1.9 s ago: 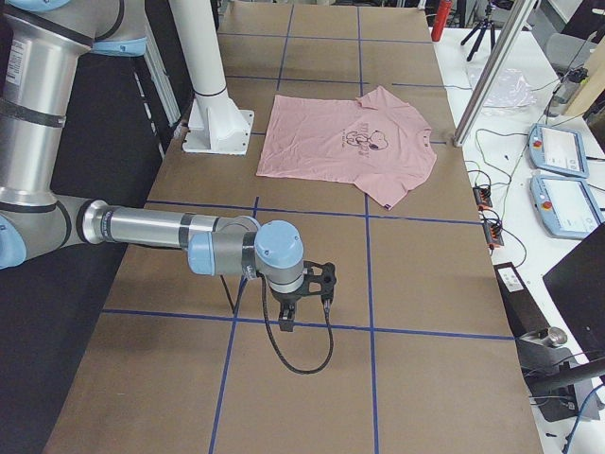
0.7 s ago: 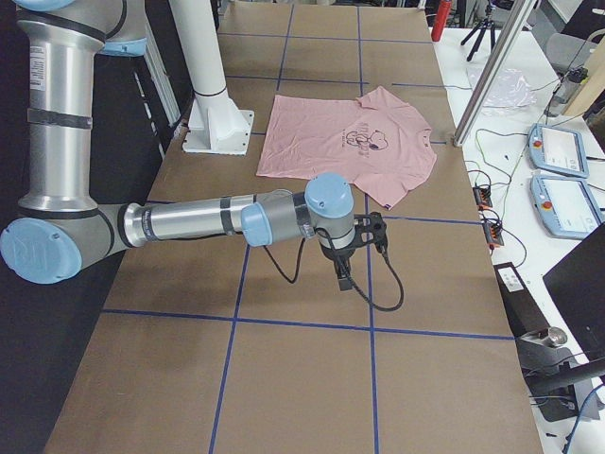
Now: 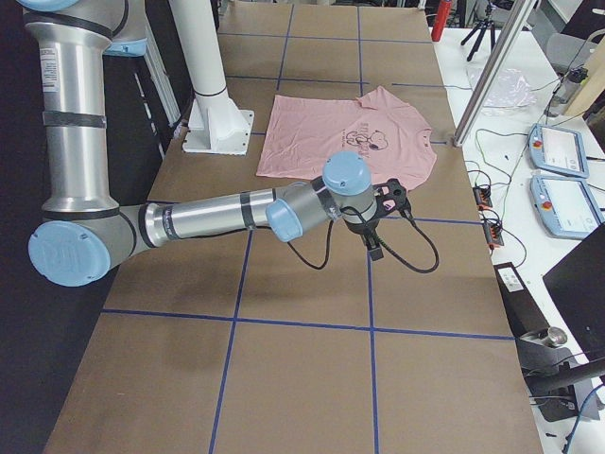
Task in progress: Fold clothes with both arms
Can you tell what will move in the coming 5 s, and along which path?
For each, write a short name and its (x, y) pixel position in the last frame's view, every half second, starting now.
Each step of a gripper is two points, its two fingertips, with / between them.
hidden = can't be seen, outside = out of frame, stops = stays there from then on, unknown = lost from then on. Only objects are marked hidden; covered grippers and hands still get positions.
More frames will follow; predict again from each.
robot's right gripper: (364, 223)/(376, 253) (389, 175)/(395, 201) (399, 174)/(402, 193) (393, 191)/(396, 205) (391, 200)/(393, 211) (389, 201)/(391, 212) (389, 199)/(391, 209) (389, 199)/(390, 209) (390, 202)/(391, 208) (394, 193)/(395, 194) (397, 162)/(397, 163)

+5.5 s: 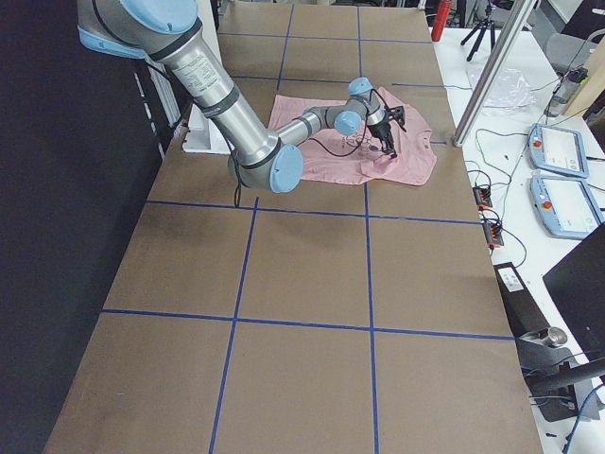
robot's left gripper: outside outside outside/(367, 3) (381, 26)/(376, 33) (384, 65)/(383, 70) (380, 82)/(380, 88) (379, 90)/(379, 94) (380, 91)/(379, 95) (381, 93)/(381, 93) (382, 93)/(382, 93) (379, 111)/(379, 111)
robot's right gripper: (394, 157)/(394, 158) (395, 144)/(395, 153) (399, 133)/(402, 149) (394, 162)/(404, 183) (388, 178)/(400, 199) stops

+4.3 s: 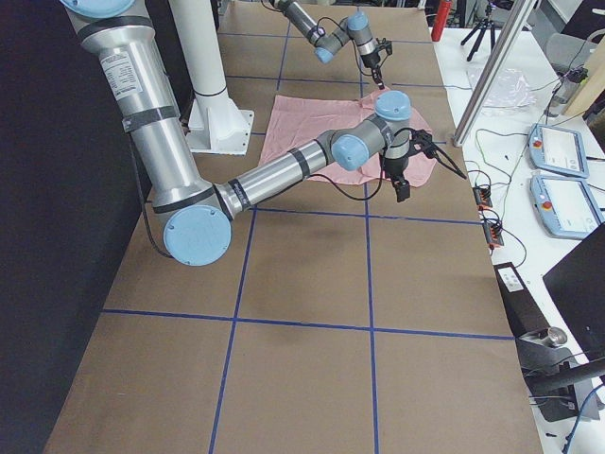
robot's left gripper: (382, 92)/(382, 92) (379, 102)/(379, 102) (379, 114)/(380, 115) (374, 101)/(375, 111) (350, 84)/(347, 93) (309, 87)/(306, 93) (286, 91)/(284, 98) (283, 95)/(282, 100) (283, 97)/(282, 101) stops
robot's right gripper: (389, 179)/(400, 200) (389, 179)/(400, 200) (389, 179)/(400, 200) (383, 167)/(391, 189) (341, 141)/(342, 163) (291, 140)/(288, 159) (268, 140)/(264, 159) stops

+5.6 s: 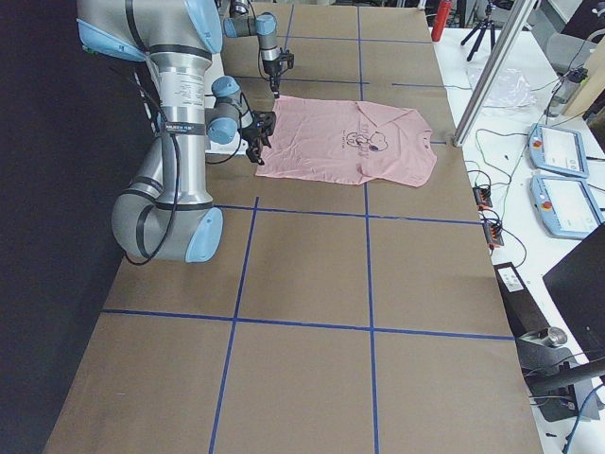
pink T-shirt: (347, 142) (347, 142) (347, 142) (347, 142) (347, 142) (346, 141) (335, 135) (324, 128) (331, 130) (342, 133) (348, 136)
robot's left gripper: (278, 101)/(278, 101) (278, 101)/(278, 101) (277, 101)/(277, 101) (277, 101)/(277, 101) (277, 101)/(277, 101) (277, 101)/(277, 101) (275, 96)/(275, 96) (265, 58)/(265, 59) (287, 47)/(287, 47) (337, 53)/(336, 53) (362, 73)/(362, 73)
robot's right gripper: (267, 147)/(263, 165) (265, 162)/(262, 174) (267, 165)/(263, 176) (266, 167)/(263, 176) (266, 169)/(263, 177) (265, 172)/(265, 172) (264, 165)/(264, 165) (250, 131)/(250, 131) (266, 121)/(266, 121) (327, 133)/(327, 133) (368, 151)/(368, 151)

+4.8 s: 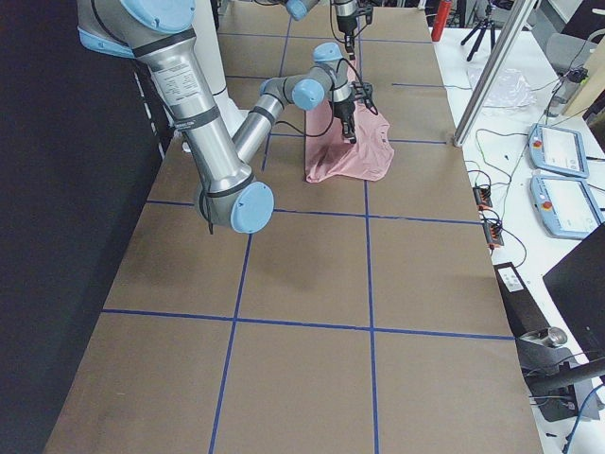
robot's left gripper: (353, 62)/(353, 63) (373, 85)/(373, 86) (377, 95)/(377, 96) (376, 88)/(374, 95) (353, 71)/(349, 79) (326, 85)/(325, 90) (318, 95)/(318, 100) (315, 98)/(315, 102) (312, 100)/(311, 104) (311, 103)/(311, 103) (323, 97)/(323, 97)
robot's right gripper: (354, 143)/(354, 143) (384, 163)/(384, 163) (387, 170)/(387, 171) (386, 163)/(387, 172) (383, 156)/(388, 174) stops

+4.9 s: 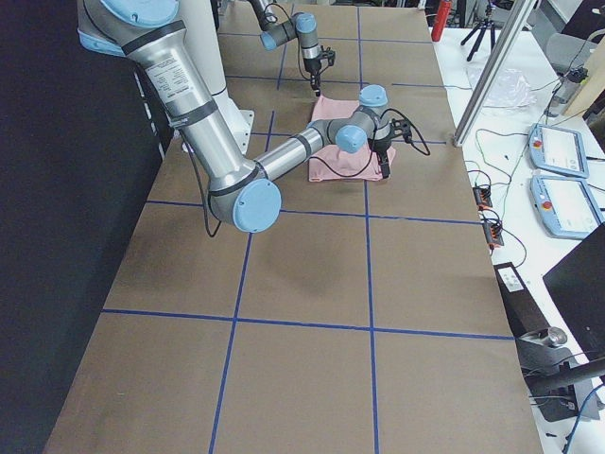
pink T-shirt: (351, 140) (359, 125) (368, 120) (378, 116) (383, 113) (382, 113) (382, 113) (382, 113) (377, 118) (369, 125) (362, 131)
robot's left gripper: (320, 98)/(320, 98) (355, 84)/(355, 84) (402, 80)/(402, 80) (407, 73)/(406, 78) (406, 65)/(402, 78) stops
robot's right gripper: (381, 159)/(385, 177) (381, 160)/(385, 178) (380, 156)/(384, 174) (376, 145)/(378, 162) (375, 131)/(374, 140) (369, 137)/(368, 143) (366, 140)/(366, 145) (364, 141)/(364, 144) (364, 142)/(364, 142) (358, 145)/(358, 145) (327, 155)/(327, 155)

